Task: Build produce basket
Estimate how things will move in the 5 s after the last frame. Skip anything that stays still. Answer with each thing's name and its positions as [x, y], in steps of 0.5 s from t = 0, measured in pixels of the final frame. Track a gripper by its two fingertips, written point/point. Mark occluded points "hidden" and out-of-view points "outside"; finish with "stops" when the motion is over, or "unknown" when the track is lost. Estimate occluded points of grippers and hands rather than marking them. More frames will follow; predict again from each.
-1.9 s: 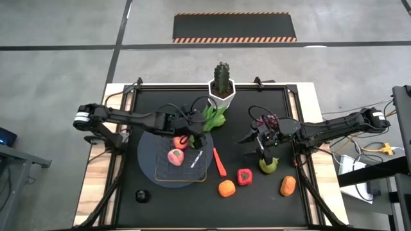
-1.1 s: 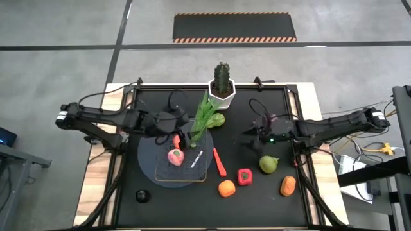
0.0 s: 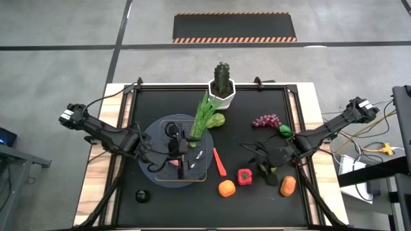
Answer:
red bell pepper: [244, 176] [243, 176] [242, 175] [241, 175] [239, 175] [238, 174] [238, 174] [241, 164] [238, 164] stops
left gripper: [196, 159]/[201, 140] [196, 159]/[201, 140] [196, 159]/[201, 140] [196, 159]/[201, 140] [196, 159]/[201, 140] [196, 159]/[201, 140] [196, 159]/[201, 140] [200, 164]/[205, 144] [216, 168]/[219, 148] [227, 170]/[229, 151] [233, 172]/[237, 153]
right gripper: [248, 163]/[251, 153] [245, 169]/[249, 158] [243, 176]/[246, 163] [240, 181]/[244, 167] [237, 179]/[241, 167] [236, 179]/[240, 168] [237, 179]/[241, 168] [243, 172]/[247, 158] [241, 172]/[244, 156] stops

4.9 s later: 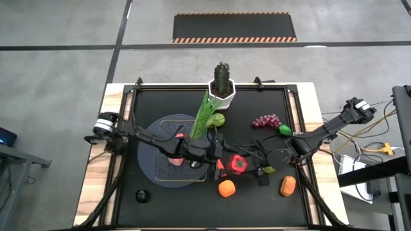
red bell pepper: [237, 164] [238, 164] [230, 165] [209, 155] [195, 148] [193, 150] [191, 151] stops
left gripper: [233, 172]/[238, 153] [233, 171]/[237, 155] [226, 172]/[230, 156] [207, 162]/[204, 148] [196, 155]/[188, 143] [196, 153]/[186, 143] [196, 152]/[184, 144] [199, 152]/[183, 143] [200, 153]/[185, 142] [200, 155]/[189, 141] [200, 156]/[193, 140]
right gripper: [240, 173]/[243, 156] [241, 173]/[243, 155] [248, 170]/[246, 150] [251, 165]/[249, 145] [250, 163]/[249, 143] [249, 163]/[248, 143] [248, 163]/[247, 142] [247, 162]/[247, 142] [246, 159]/[246, 140] [243, 154]/[246, 136] [241, 149]/[246, 132]

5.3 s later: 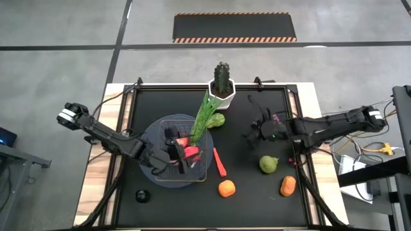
orange carrot: [220, 163] [220, 163] [220, 163] [220, 163] [220, 163] [219, 163] [221, 161] [223, 156] [221, 155] [222, 158] [223, 162]
left gripper: [201, 151]/[193, 135] [200, 149]/[193, 132] [200, 149]/[193, 132] [199, 150]/[193, 133] [199, 151]/[193, 134] [198, 152]/[193, 135] [198, 152]/[193, 135] [197, 156]/[193, 138] [195, 163]/[194, 144] [201, 165]/[202, 148] [207, 166]/[211, 151]
right gripper: [243, 136]/[252, 124] [250, 133]/[254, 126] [234, 156]/[236, 146] [227, 160]/[231, 152] [219, 163]/[227, 159] [216, 166]/[224, 163] [219, 163]/[225, 161] [223, 160]/[228, 157] [226, 160]/[228, 156] [226, 162]/[227, 158] [225, 165]/[226, 160]

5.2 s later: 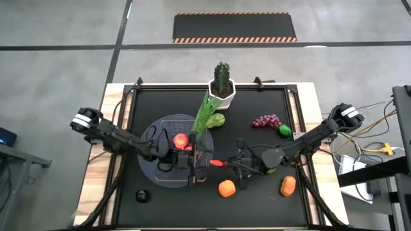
orange carrot: [223, 164] [214, 160] [205, 157] [196, 154] [187, 149] [178, 145] [173, 144] [170, 146] stops
left gripper: [210, 167]/[214, 152] [208, 163]/[210, 152] [205, 160]/[207, 152] [203, 157]/[203, 153] [192, 152]/[193, 147] [182, 147]/[183, 142] [178, 147]/[179, 137] [179, 148]/[180, 131] [194, 147]/[191, 139] stops
right gripper: [225, 166]/[226, 161] [229, 164]/[230, 155] [234, 163]/[233, 150] [238, 161]/[237, 144] [237, 161]/[236, 145] [235, 161]/[235, 146] [236, 162]/[235, 147] [238, 163]/[236, 148] [251, 162]/[249, 147] [259, 169]/[263, 154] [260, 169]/[264, 156]

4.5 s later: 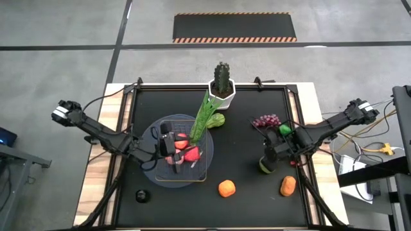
green pear: [268, 164] [268, 164] [268, 164] [265, 163] [251, 157] [238, 151] [234, 151] [233, 152] [233, 152] [233, 152] [226, 153]
left gripper: [195, 146]/[191, 138] [195, 146]/[191, 138] [195, 146]/[191, 138] [196, 147]/[192, 138] [198, 149]/[196, 140] [203, 152]/[202, 142] [217, 155]/[216, 142] [229, 150]/[226, 135] [233, 152]/[232, 139] [233, 150]/[232, 141] [227, 151]/[225, 142]
right gripper: [259, 169]/[263, 154] [260, 169]/[264, 156] [262, 170]/[266, 157] [261, 168]/[265, 158] [249, 160]/[254, 154] [239, 153]/[245, 152] [234, 154]/[241, 153] [232, 156]/[240, 155] [232, 155]/[240, 155] [232, 155]/[241, 154] [235, 153]/[245, 149]

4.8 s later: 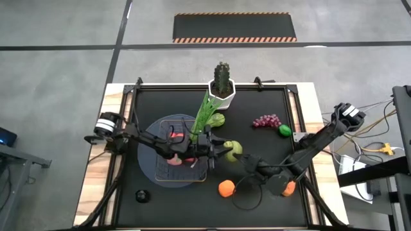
green pear: [233, 151] [216, 155] [200, 160] [190, 165] [192, 170] stops
left gripper: [233, 149]/[232, 141] [218, 154]/[215, 145] [203, 158]/[199, 150] [194, 164]/[189, 156] [196, 167]/[191, 159] [196, 165]/[193, 155] [195, 160]/[195, 150] [198, 156]/[196, 145] [197, 154]/[195, 144] stops
right gripper: [232, 155]/[243, 152] [238, 150]/[247, 145] [244, 146]/[250, 137] [247, 143]/[252, 133] [247, 144]/[252, 133] [245, 148]/[251, 136] [244, 147]/[249, 133] [246, 132]/[250, 119] [253, 129]/[256, 118] [259, 131]/[261, 117] [262, 131]/[263, 117]

